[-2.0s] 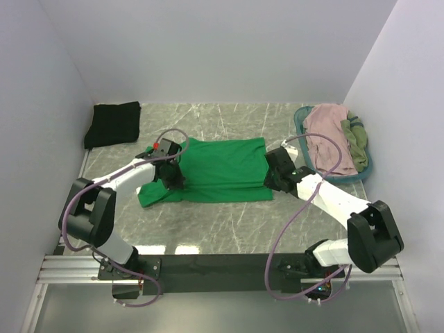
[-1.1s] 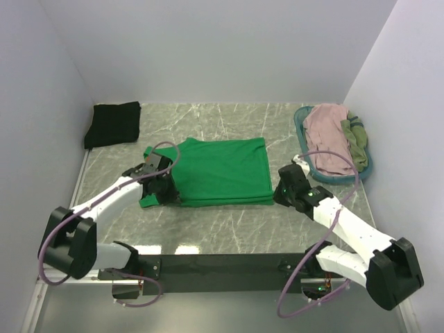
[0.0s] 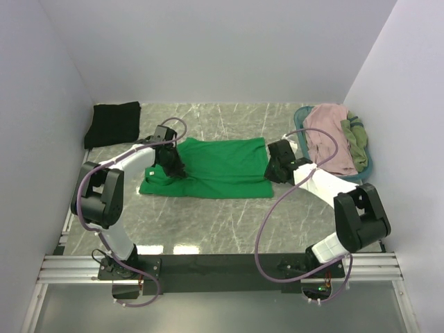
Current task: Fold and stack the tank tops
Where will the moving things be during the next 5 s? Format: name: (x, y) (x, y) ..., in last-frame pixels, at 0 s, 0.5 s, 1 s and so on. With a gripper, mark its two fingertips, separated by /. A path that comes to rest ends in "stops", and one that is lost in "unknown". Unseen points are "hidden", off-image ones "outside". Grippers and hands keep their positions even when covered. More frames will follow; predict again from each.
robot's left gripper: (186, 176)/(187, 176) (168, 159)/(177, 153) (146, 142)/(154, 136) (175, 128)/(183, 123) (186, 135)/(195, 133) (188, 135)/(197, 134) (186, 132)/(195, 131) (187, 136)/(196, 136) stops
robot's right gripper: (268, 177)/(268, 177) (264, 160)/(272, 163) (260, 136)/(268, 138) (260, 135)/(268, 137) (260, 141)/(268, 143) (260, 138)/(267, 140) (260, 138)/(266, 139) (258, 137)/(264, 138) (257, 136)/(263, 137) stops

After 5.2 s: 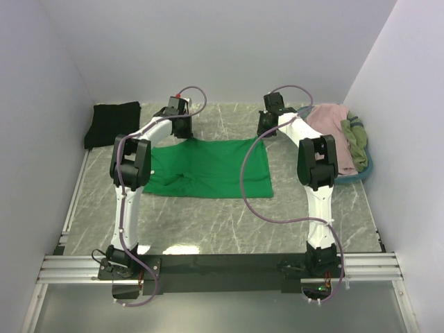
robot's left gripper: (190, 138)/(193, 138) (190, 137)/(190, 137) (189, 140)/(189, 140) (188, 146)/(188, 146) (185, 156)/(186, 156) (184, 158)/(184, 158) (183, 161)/(183, 161) (183, 165)/(183, 165) (182, 168)/(182, 168) (179, 168)/(185, 166) (163, 150)/(169, 145)
robot's right gripper: (260, 137)/(260, 137) (260, 141)/(260, 141) (263, 140)/(263, 140) (267, 145)/(267, 145) (267, 157)/(267, 157) (268, 158)/(268, 158) (270, 163)/(270, 163) (269, 167)/(269, 167) (269, 170)/(269, 170) (268, 169)/(272, 170) (265, 156)/(272, 158)

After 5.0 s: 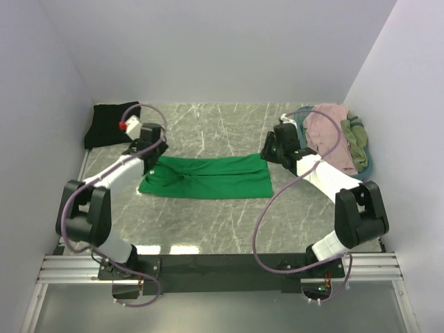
green tank top: (206, 177) (206, 177) (206, 177) (206, 177) (205, 176) (203, 175) (199, 175) (193, 176) (190, 172) (189, 168) (189, 168)
robot's left gripper: (157, 149)/(162, 144) (152, 164)/(155, 159) (144, 156)/(151, 148) (148, 180)/(151, 174) (150, 186)/(153, 179) (148, 167)/(151, 163) (158, 141)/(164, 138) (174, 128)/(181, 126) (173, 118)/(185, 113) (149, 127)/(164, 118) (149, 156)/(161, 146)
robot's right gripper: (261, 154)/(268, 156) (252, 162)/(259, 163) (252, 162)/(258, 163) (251, 154)/(257, 154) (250, 162)/(256, 162) (253, 167)/(259, 169) (234, 195)/(240, 197) (207, 205)/(213, 210) (201, 202)/(210, 208) (213, 195)/(224, 197) (217, 205)/(228, 206)

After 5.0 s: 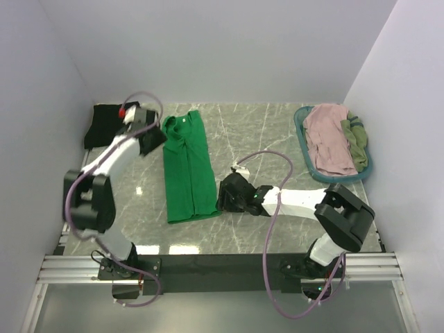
green tank top: (189, 168) (189, 168) (189, 168) (189, 168) (189, 170) (190, 179) (189, 178) (187, 167) (186, 160) (185, 158) (185, 157)
robot's left gripper: (150, 150)/(162, 141) (153, 212)/(164, 202) (164, 219)/(175, 209) (169, 219)/(174, 214) (173, 218)/(173, 218) (177, 235)/(177, 235) (175, 204)/(175, 204) (166, 175)/(166, 175) (166, 167)/(166, 167) (155, 160)/(167, 147) (165, 160)/(175, 151)
robot's right gripper: (217, 205)/(228, 206) (213, 207)/(223, 208) (213, 208)/(222, 209) (215, 209)/(221, 210) (219, 211)/(219, 211) (222, 225)/(222, 225) (213, 194)/(213, 194) (204, 167)/(204, 167) (204, 159)/(204, 159) (203, 150)/(212, 150) (201, 154)/(208, 153)

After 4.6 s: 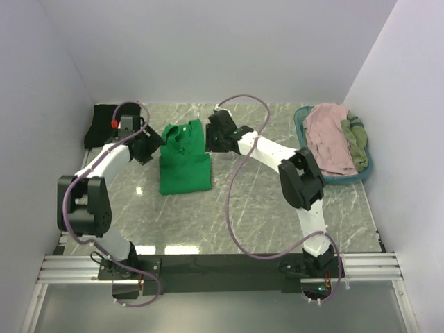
green tank top: (185, 158) (185, 156) (185, 154) (185, 154) (185, 154) (185, 154) (187, 155) (198, 172) (205, 185) (207, 189) (207, 189)
robot's left gripper: (153, 157)/(165, 144) (172, 163)/(181, 155) (175, 154)/(183, 145) (159, 153)/(169, 141) (156, 196)/(169, 182) (158, 193)/(169, 180) (165, 182)/(166, 180) (180, 204)/(180, 204) (178, 221)/(189, 212) (182, 197)/(189, 189) (174, 205)/(179, 199)
robot's right gripper: (206, 149)/(215, 149) (195, 154)/(202, 154) (198, 153)/(204, 154) (209, 151)/(215, 153) (206, 187)/(217, 188) (202, 183)/(212, 186) (206, 184)/(206, 184) (227, 203)/(227, 203) (232, 221)/(241, 221) (203, 154)/(211, 155) (185, 157)/(193, 159)

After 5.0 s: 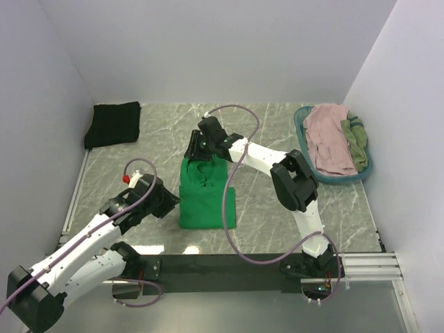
robot's left gripper: (174, 206)/(179, 199) (171, 206)/(177, 200) (171, 206)/(176, 200) (173, 208)/(178, 202) (175, 210)/(180, 205) (180, 214)/(185, 209) (179, 216)/(184, 211) (179, 215)/(183, 210) (175, 216)/(182, 209) (171, 216)/(185, 206) (176, 225)/(191, 216)
robot's right gripper: (185, 157)/(193, 159) (186, 160)/(194, 162) (189, 155)/(189, 155) (186, 152)/(186, 152) (179, 150)/(179, 150) (187, 148)/(187, 148) (192, 151)/(197, 154) (195, 141)/(200, 144) (210, 170)/(215, 171) (237, 193)/(246, 194) (228, 221)/(238, 223)

